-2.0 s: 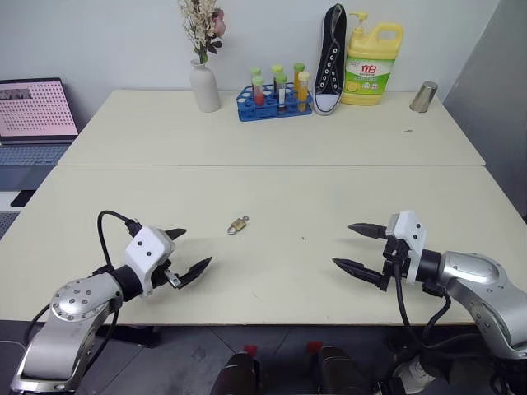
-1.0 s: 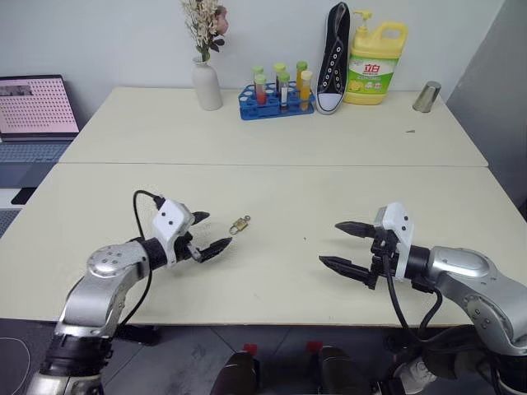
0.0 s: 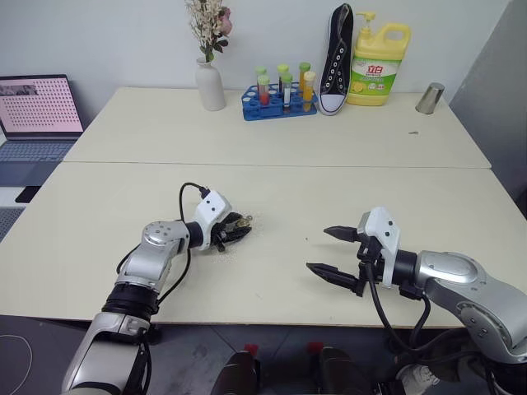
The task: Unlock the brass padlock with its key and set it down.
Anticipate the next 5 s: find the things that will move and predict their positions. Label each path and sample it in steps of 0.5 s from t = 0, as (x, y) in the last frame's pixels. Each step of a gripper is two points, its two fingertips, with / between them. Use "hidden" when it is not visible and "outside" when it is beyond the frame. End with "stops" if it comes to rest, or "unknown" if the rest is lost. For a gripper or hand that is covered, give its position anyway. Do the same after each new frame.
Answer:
brass padlock: (240, 224) (258, 230) (292, 236) (298, 236) (300, 238) (300, 238) (300, 237) (300, 237) (298, 236) (296, 236) (299, 240)
small silver key: (248, 219) (269, 228) (306, 236) (313, 235) (313, 237) (314, 238) (314, 238) hidden hidden hidden (314, 242)
left gripper: (242, 216)/(252, 228) (264, 224)/(268, 235) (303, 227)/(302, 242) (310, 225)/(308, 240) (311, 228)/(309, 242) (311, 229)/(309, 243) (311, 228)/(309, 243) (311, 228)/(310, 243) (310, 227)/(308, 241) (308, 227)/(306, 241) (310, 232)/(307, 245)
right gripper: (323, 230)/(306, 263) (326, 227)/(308, 261) (326, 226)/(309, 258) (315, 226)/(300, 253) (312, 231)/(305, 245) (311, 234)/(309, 241) (312, 233)/(309, 240) (310, 235)/(310, 239) (310, 235)/(309, 237) (306, 235)/(306, 237) (308, 229)/(303, 246)

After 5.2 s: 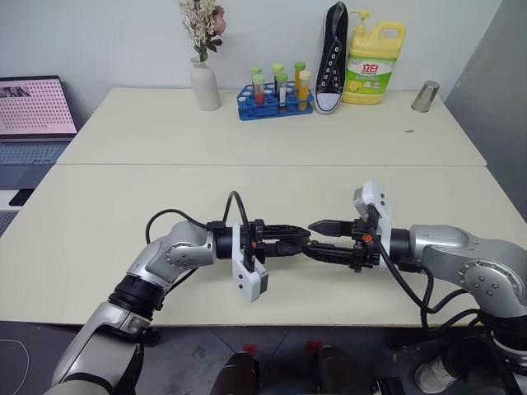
left gripper: (311, 234)/(307, 247) (311, 233)/(304, 247) (309, 232)/(302, 248) (294, 221)/(294, 253) (285, 211)/(286, 229) (289, 218)/(288, 222) (295, 235)/(294, 239) (297, 241)/(296, 245) (284, 248)/(283, 252) (270, 247)/(272, 262) (261, 232)/(267, 266)
right gripper: (308, 227)/(302, 249) (304, 231)/(300, 246) (302, 234)/(298, 243) (305, 232)/(302, 240) (308, 232)/(304, 240) (306, 233)/(302, 241) (304, 234)/(300, 242) (303, 235)/(300, 244) (305, 237)/(301, 246) (306, 239)/(301, 248) (307, 240)/(300, 251)

